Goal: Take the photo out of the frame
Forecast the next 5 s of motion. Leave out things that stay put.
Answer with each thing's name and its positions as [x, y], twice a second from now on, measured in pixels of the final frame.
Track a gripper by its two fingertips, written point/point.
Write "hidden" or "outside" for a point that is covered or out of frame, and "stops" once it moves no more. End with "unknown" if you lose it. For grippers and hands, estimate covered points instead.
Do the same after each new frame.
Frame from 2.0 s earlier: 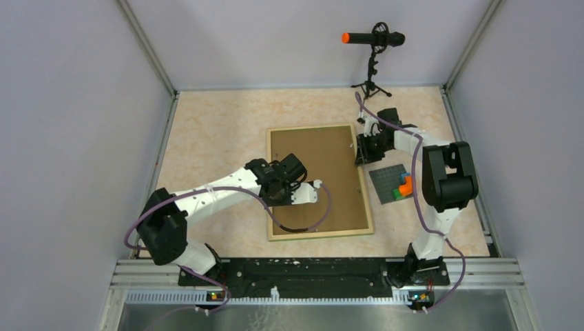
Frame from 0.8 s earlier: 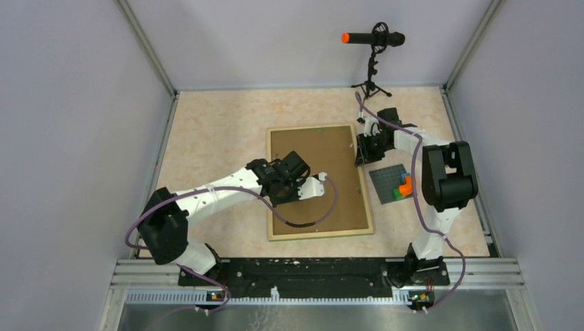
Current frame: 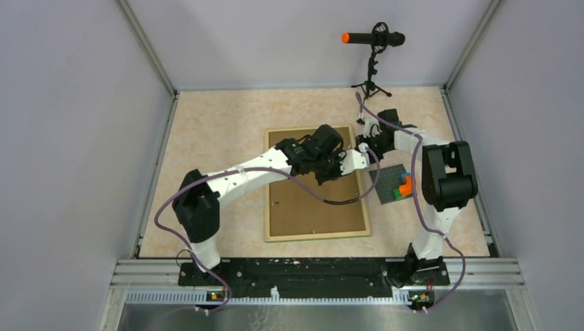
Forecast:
robot's left gripper: [336, 176]/[336, 179] [354, 191]/[354, 194] [352, 188]/[353, 191] [353, 189]/[353, 192] [348, 190]/[348, 193] [341, 191]/[341, 194] [336, 185]/[336, 188] [323, 148]/[324, 150] [332, 151]/[333, 153] [336, 151]/[338, 153] [338, 151]/[339, 153]

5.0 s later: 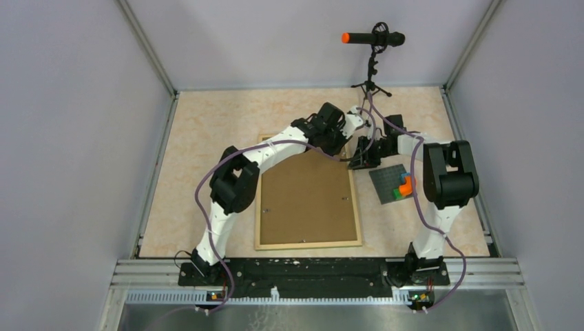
thin clear screwdriver: [341, 150] [340, 151] [339, 152] [340, 151] [341, 151] [342, 151] [342, 151] [342, 151] [341, 151] [336, 150] [322, 143]
robot's left gripper: [338, 151]/[339, 153] [335, 153]/[337, 155] [334, 154]/[336, 156] [336, 153]/[338, 155] [333, 149]/[335, 151] [332, 147]/[334, 149] [335, 150]/[337, 152] [335, 150]/[337, 152] [333, 152]/[335, 154] [330, 154]/[332, 156] [316, 143]/[318, 145]

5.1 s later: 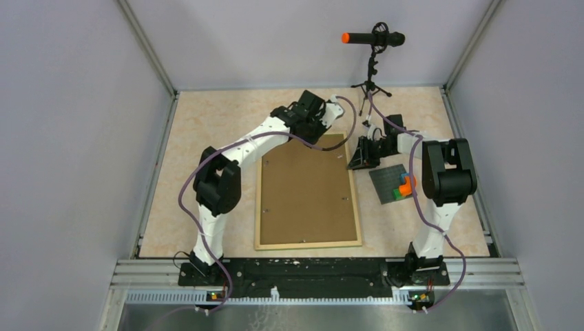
thin clear screwdriver: [316, 139] [310, 135] [312, 136] [312, 136] [309, 136] [307, 136] [305, 137] [304, 138] [311, 149] [307, 149] [306, 145]
robot's left gripper: [313, 141]/[315, 143] [309, 134]/[311, 136] [309, 137]/[311, 139] [307, 136]/[308, 138] [303, 137]/[305, 139] [299, 137]/[301, 139] [300, 138]/[301, 140] [299, 140]/[301, 142] [305, 152]/[306, 154] [304, 152]/[306, 155] [297, 147]/[299, 149]

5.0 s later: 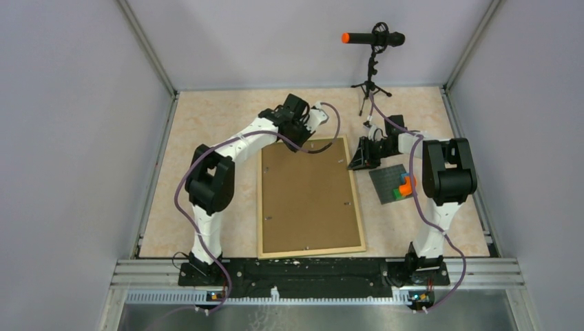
grey baseplate with coloured bricks: [391, 184] [391, 184] [391, 184] [391, 184] [391, 184] [391, 184] [392, 184] [393, 184] [401, 181] [416, 178] [426, 177]
thin clear screwdriver: [306, 144] [312, 145] [319, 155] [316, 172] [318, 167] [325, 146] [343, 158] [363, 176] [373, 169] [389, 163] [398, 165]
robot's left gripper: [298, 146]/[299, 149] [307, 147]/[308, 149] [311, 155]/[312, 157] [310, 172]/[311, 173] [311, 170]/[311, 170] [291, 155]/[297, 157] [270, 152]/[282, 161] [267, 155]/[280, 164] [267, 155]/[280, 163] [259, 153]/[274, 161] [248, 157]/[265, 164]
robot's right gripper: [349, 168]/[353, 169] [352, 160]/[361, 160] [343, 158]/[352, 142] [326, 184]/[331, 169] [325, 176]/[325, 175] [333, 166]/[333, 166] [377, 179]/[377, 179] [373, 196]/[374, 195] [373, 192]/[374, 191] [401, 180]/[402, 180] [404, 181]/[406, 181]

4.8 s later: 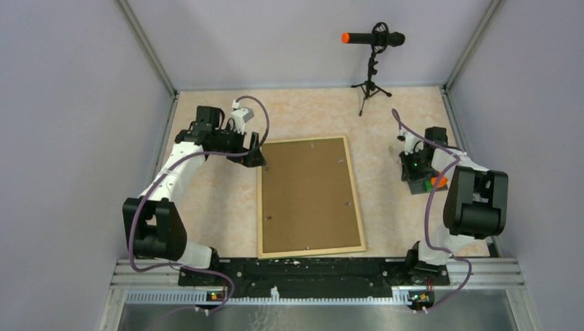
wooden picture frame with brown backing: [308, 196] [308, 196] [308, 196] [308, 196] [308, 196] [308, 196] [306, 178] [305, 168] stops
robot's left gripper: [249, 155]/[266, 162] [244, 158]/[262, 165] [238, 168]/[256, 176] [242, 185]/[257, 192] [249, 188]/[259, 191] [260, 188]/[264, 188] [261, 170]/[262, 170] [258, 151]/[267, 152] [231, 114]/[251, 129] [238, 140]/[255, 158] [271, 163]/[281, 186]
robot's right gripper: [404, 180]/[405, 179] [402, 183]/[407, 181] [395, 183]/[411, 178] [366, 176]/[381, 168] [350, 186]/[362, 180] [347, 187]/[355, 185] [349, 173]/[353, 172] [346, 156]/[358, 155] [363, 121]/[385, 107] [356, 158]/[376, 150] [356, 168]/[374, 165]

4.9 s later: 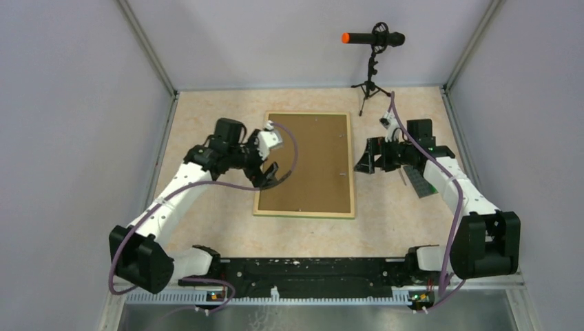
wooden picture frame with brown backing: [305, 164] [305, 164] [305, 164] [305, 163] [307, 162] [309, 162] [310, 162] [310, 162] [316, 156] [317, 144] [315, 130]
robot's left gripper: [266, 159]/[276, 181] [302, 197]/[303, 215] [312, 212]/[312, 223] [313, 215]/[313, 215] [316, 212]/[316, 212] [319, 210]/[319, 210] [323, 211]/[323, 211] [322, 210]/[323, 211] [302, 163]/[311, 182] [258, 126]/[279, 140] [192, 109]/[213, 104]
robot's right gripper: [355, 168]/[373, 164] [357, 175]/[373, 175] [356, 178]/[371, 179] [354, 182]/[367, 185] [351, 186]/[362, 191] [347, 190]/[352, 199] [344, 194]/[346, 199] [345, 194]/[345, 197] [349, 181]/[350, 183] [357, 158]/[360, 158] [348, 134]/[351, 130]

